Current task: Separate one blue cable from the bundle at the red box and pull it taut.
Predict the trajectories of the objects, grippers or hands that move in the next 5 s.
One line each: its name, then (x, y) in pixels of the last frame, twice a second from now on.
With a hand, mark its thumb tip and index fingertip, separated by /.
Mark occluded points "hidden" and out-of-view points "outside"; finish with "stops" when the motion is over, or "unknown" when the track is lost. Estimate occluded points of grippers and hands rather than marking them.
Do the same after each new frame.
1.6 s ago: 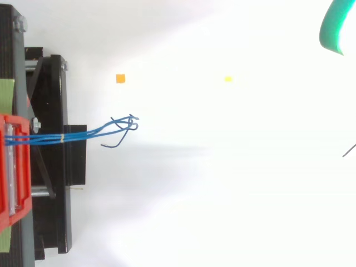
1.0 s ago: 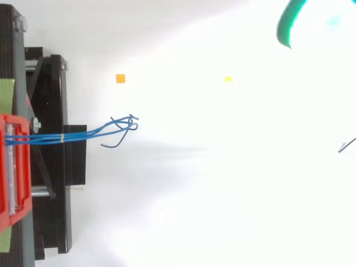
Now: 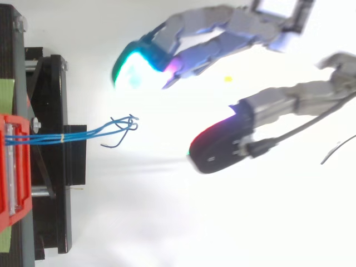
blue cable bundle: (75, 136) (75, 136) (75, 137) (75, 138) (75, 138) (74, 141) (73, 145) (74, 153) (76, 158) (78, 161) (79, 163)
robot hand: (190, 160)/(121, 95) (133, 161)/(87, 111) (92, 165)/(65, 130) (79, 167)/(63, 143) (77, 163)/(66, 149) (74, 168)/(65, 154) (72, 181)/(61, 159) (70, 187)/(63, 168) (70, 190)/(65, 173) (71, 194)/(68, 176) (74, 199)/(69, 178)

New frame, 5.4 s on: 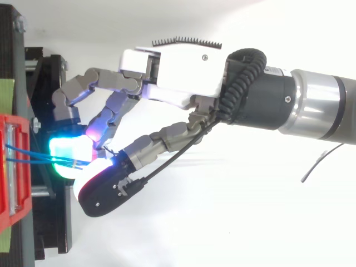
blue cable bundle: (80, 164) (81, 164) (83, 165) (84, 165) (84, 166) (85, 169) (85, 171) (85, 172) (85, 171) (85, 170) (85, 174)
robot hand: (78, 203)/(71, 179) (84, 209)/(75, 180) (79, 205)/(76, 181) (74, 199)/(78, 181) (78, 203)/(80, 181) (87, 211)/(81, 180) (97, 218)/(82, 180) (91, 215)/(83, 181) (78, 200)/(82, 180) (69, 185)/(82, 181) (80, 207)/(82, 183)

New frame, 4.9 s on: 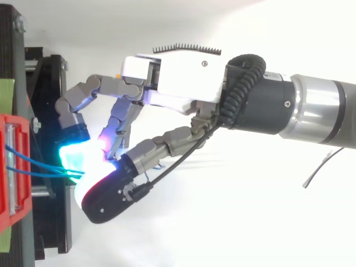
blue cable bundle: (85, 175) (85, 169) (85, 171) (85, 173) (85, 175) (85, 172) (85, 169) (85, 170) (85, 166) (83, 161) (83, 159)
robot hand: (81, 209)/(82, 184) (73, 200)/(81, 182) (76, 203)/(81, 183) (79, 206)/(81, 183) (82, 209)/(81, 184) (70, 187)/(82, 181) (60, 169)/(83, 179) (69, 188)/(82, 182) (73, 202)/(80, 183) (68, 195)/(80, 180) (65, 189)/(84, 178)

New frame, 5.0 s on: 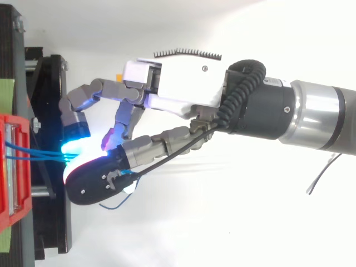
blue cable bundle: (83, 159) (85, 162) (88, 167) (88, 172) (88, 172) (88, 172) (89, 173) (89, 176) (90, 177) stops
robot hand: (65, 189)/(84, 178) (71, 199)/(85, 179) (77, 208)/(88, 181) (82, 216)/(89, 184) (79, 212)/(89, 185) (75, 208)/(89, 185) (75, 207)/(89, 186) (78, 213)/(89, 187) (75, 202)/(87, 188) (71, 187)/(86, 189) (67, 172)/(84, 189)

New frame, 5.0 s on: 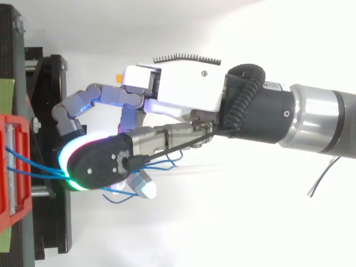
blue cable bundle: (92, 176) (90, 179) (89, 172) (89, 164) (88, 161) (88, 163) (90, 169) (91, 173) (91, 174) (90, 175) (89, 177)
robot hand: (67, 172)/(84, 189) (82, 220)/(85, 190) (76, 211)/(86, 188) (69, 202)/(88, 186) (64, 193)/(89, 185) (61, 187)/(87, 186) (68, 201)/(89, 188) (81, 220)/(90, 190) (78, 217)/(89, 191) (71, 208)/(88, 190) (80, 217)/(87, 192)

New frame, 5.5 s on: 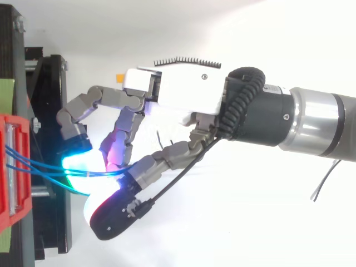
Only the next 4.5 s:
robot hand: (89, 226)/(86, 193) (75, 202)/(77, 192) (68, 200)/(74, 192) (82, 218)/(77, 191) (70, 200)/(75, 192) (70, 204)/(77, 192) (68, 202)/(77, 192) (67, 199)/(78, 192) (67, 201)/(78, 192) (72, 210)/(79, 194)

